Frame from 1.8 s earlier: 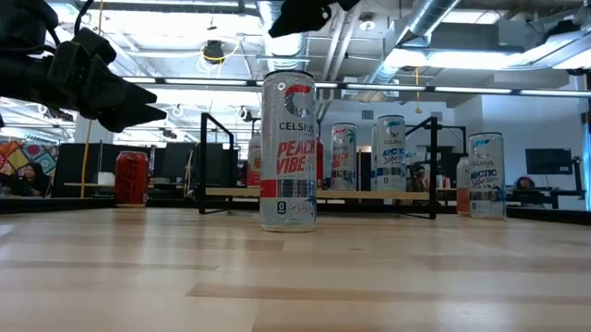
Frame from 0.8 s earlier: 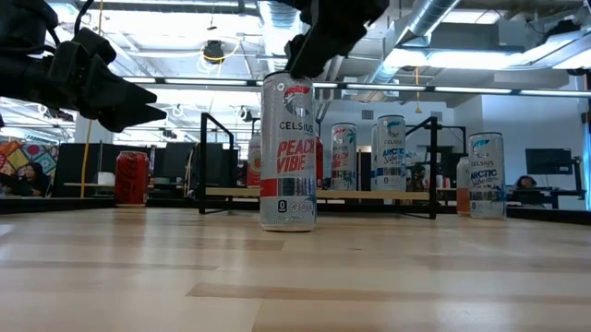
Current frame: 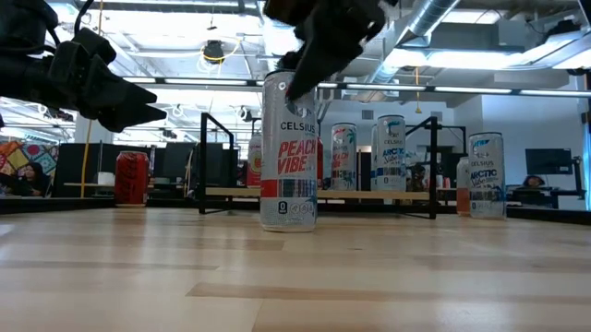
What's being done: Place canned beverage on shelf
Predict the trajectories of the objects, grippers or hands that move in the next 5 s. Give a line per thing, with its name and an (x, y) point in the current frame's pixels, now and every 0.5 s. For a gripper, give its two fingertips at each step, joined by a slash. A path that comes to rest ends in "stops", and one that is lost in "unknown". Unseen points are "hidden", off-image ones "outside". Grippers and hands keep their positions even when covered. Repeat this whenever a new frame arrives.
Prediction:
Celsius Peach Vibe can: (289, 151) (289, 151) (294, 145) (317, 116) (334, 110) (344, 137) (348, 148) (350, 149) stops
robot's right gripper: (289, 106)/(272, 121) (287, 102)/(271, 116) (286, 103)/(272, 115) (310, 44)/(300, 56) (330, 93)/(327, 96) (338, 123)/(337, 125) (341, 125)/(341, 128) (342, 124)/(341, 128) (343, 125)/(343, 129) stops

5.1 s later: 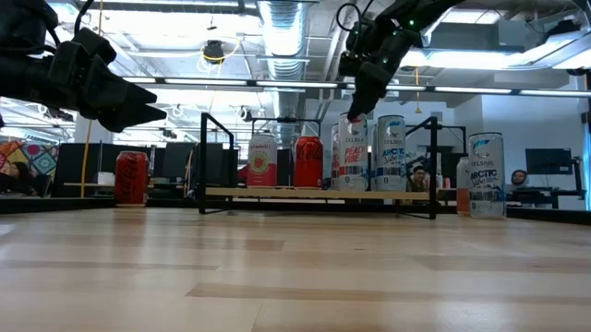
robot's right gripper: (343, 125)/(343, 130) (346, 94)/(343, 104) (340, 112)/(340, 113) (349, 121)/(349, 121) (348, 121)/(348, 121) (359, 138)/(359, 138) (357, 165)/(357, 165) (351, 171)/(351, 171) (346, 161)/(346, 161) (346, 155)/(346, 155) (347, 156)/(347, 156)

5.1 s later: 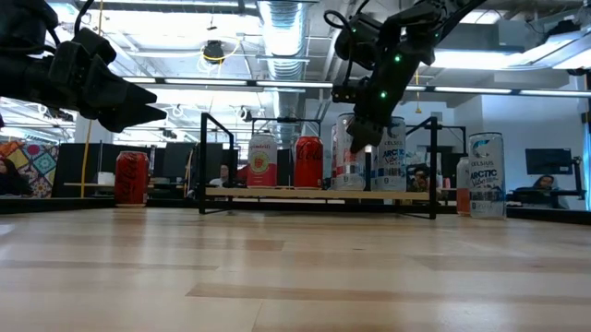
robot's right gripper: (348, 156)/(348, 156) (343, 158)/(344, 158) (342, 176)/(342, 176) (345, 173)/(345, 173) (344, 174)/(344, 174) (345, 174)/(345, 174) (344, 167)/(344, 167) (380, 96)/(380, 96) (427, 67)/(427, 66) (444, 72)/(444, 73) outside

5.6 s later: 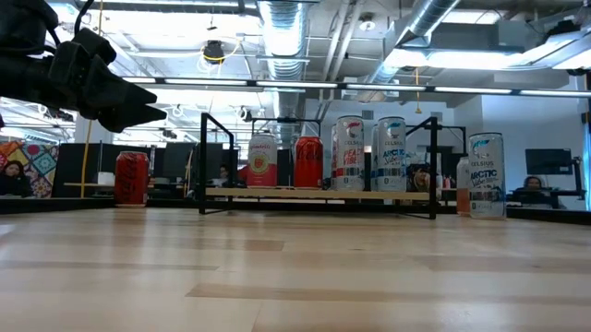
robot's right gripper: outside outside outside outside outside outside outside outside outside outside (409, 116)/(428, 127)

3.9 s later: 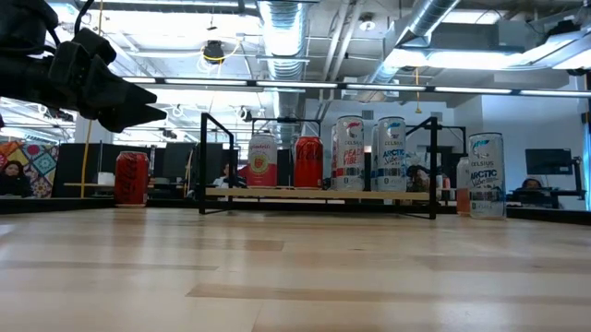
red Coca-Cola can: hidden hidden (411, 126) (406, 165) (413, 176) (410, 176) (410, 176) (410, 176) (408, 176) (382, 158) (325, 134)
robot's right gripper: outside outside (415, 112)/(433, 123) (409, 156)/(421, 161) (413, 154)/(424, 160) (388, 118)/(404, 128) (381, 85)/(423, 99) (376, 132)/(421, 133) (371, 161)/(420, 161) (371, 164)/(410, 163) (286, 120)/(315, 122)

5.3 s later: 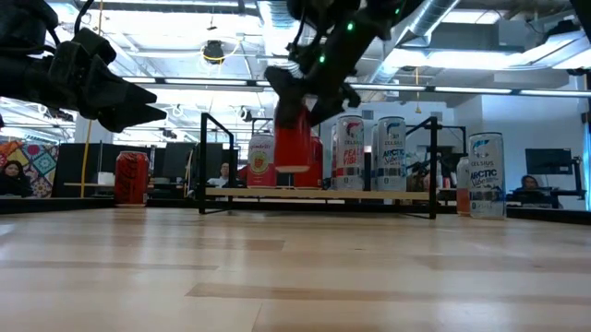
red Coca-Cola can: (293, 136) (296, 144) (300, 152) (303, 150) (307, 146) (310, 146) (313, 150) (316, 154) stops
robot's right gripper: (276, 127)/(302, 129) (280, 138)/(305, 139) (278, 152)/(304, 151) (283, 152)/(311, 154) (285, 151)/(316, 151) (288, 136)/(318, 135) (294, 141)/(322, 139) (294, 142)/(323, 139) (294, 140)/(323, 134) (301, 99)/(330, 98) (329, 151)/(332, 151)

